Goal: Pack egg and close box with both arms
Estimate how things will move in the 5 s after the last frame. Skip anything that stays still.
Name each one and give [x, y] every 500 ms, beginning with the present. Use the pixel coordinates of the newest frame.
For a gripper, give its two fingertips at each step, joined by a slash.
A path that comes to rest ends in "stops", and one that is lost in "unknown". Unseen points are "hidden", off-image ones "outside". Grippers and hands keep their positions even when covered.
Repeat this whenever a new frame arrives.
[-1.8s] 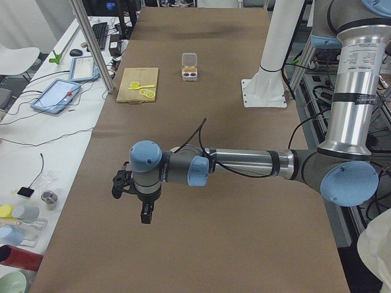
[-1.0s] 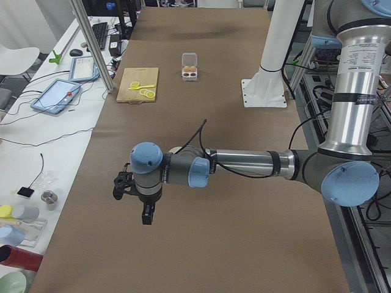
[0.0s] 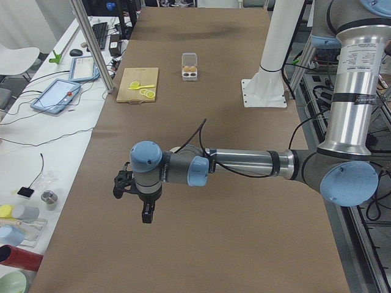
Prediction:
robot's left gripper: [150, 219]/[154, 196] [150, 219]/[154, 196] [149, 218]/[154, 195] [149, 218]/[154, 195] [147, 208]/[152, 186] [147, 162]/[151, 144] [151, 145]/[156, 130] [158, 150]/[161, 136] [168, 156]/[170, 144] [172, 159]/[174, 147] [175, 160]/[176, 150]

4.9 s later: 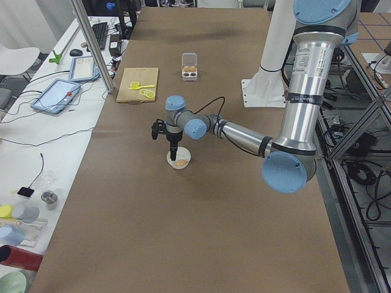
robot's left gripper: [174, 160]/[175, 149] [176, 160]/[177, 150] [178, 163]/[179, 152] [180, 164]/[180, 153] [181, 164]/[181, 153] [181, 166]/[181, 156] [182, 166]/[182, 156] [183, 165]/[183, 155] [183, 165]/[183, 156] stops

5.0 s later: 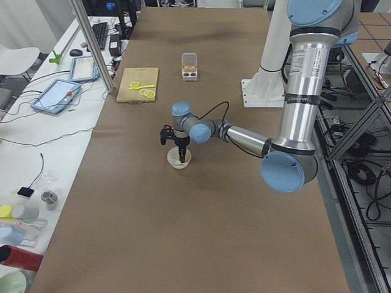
brown egg: [182, 157] [174, 133] [167, 109] [167, 89] [174, 78] [179, 73] [182, 70] [185, 70] [186, 71] stops
robot's left gripper: [182, 162]/[182, 155] [177, 152]/[177, 145] [166, 117]/[166, 109] [169, 89]/[169, 83] [177, 81]/[177, 75] [182, 75]/[182, 69] [183, 74]/[183, 68] [187, 75]/[187, 69] [188, 73]/[188, 61] [183, 68]/[183, 55] [173, 76]/[172, 63]

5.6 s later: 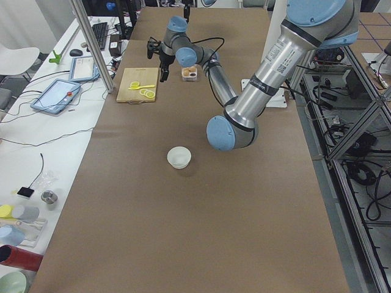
robot's left gripper: [160, 82]/[160, 69] [150, 84]/[151, 70] [148, 84]/[149, 70] [147, 85]/[148, 70] [146, 87]/[147, 73] [146, 92]/[147, 78] [147, 106]/[150, 92] [138, 131]/[144, 117] [134, 166]/[142, 150] [149, 195]/[154, 175] [160, 208]/[163, 187]
robot's right gripper: [186, 27]/[187, 25] [189, 41]/[189, 41] [192, 50]/[192, 50] [191, 57]/[191, 57] [185, 65]/[185, 65] [182, 65]/[182, 65] [174, 44]/[176, 44] [171, 22]/[172, 17] [180, 8]/[178, 2] [190, 5]/[188, 1] [196, 6]/[195, 1]

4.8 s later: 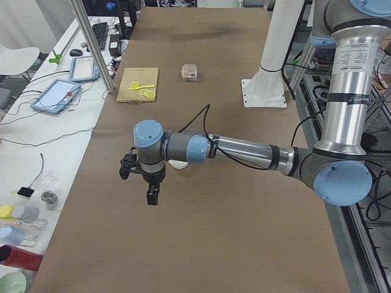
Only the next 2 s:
robot's left gripper: [155, 203]/[159, 182] [165, 213]/[168, 192] stops

